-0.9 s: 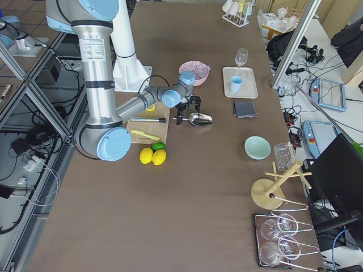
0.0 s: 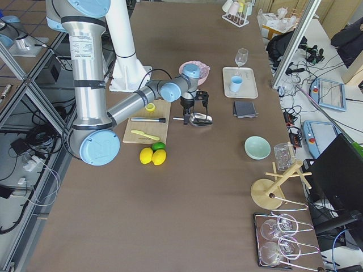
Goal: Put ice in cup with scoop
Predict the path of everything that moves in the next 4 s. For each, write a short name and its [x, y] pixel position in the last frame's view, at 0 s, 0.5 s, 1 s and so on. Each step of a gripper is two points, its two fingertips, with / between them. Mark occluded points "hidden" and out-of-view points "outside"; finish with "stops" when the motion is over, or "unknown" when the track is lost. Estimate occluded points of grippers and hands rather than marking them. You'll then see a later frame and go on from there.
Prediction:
robot's right gripper: [185, 112]/[185, 123] [186, 133]/[188, 145] [188, 157]/[190, 173] [185, 179]/[184, 198] [184, 182]/[183, 203] stops

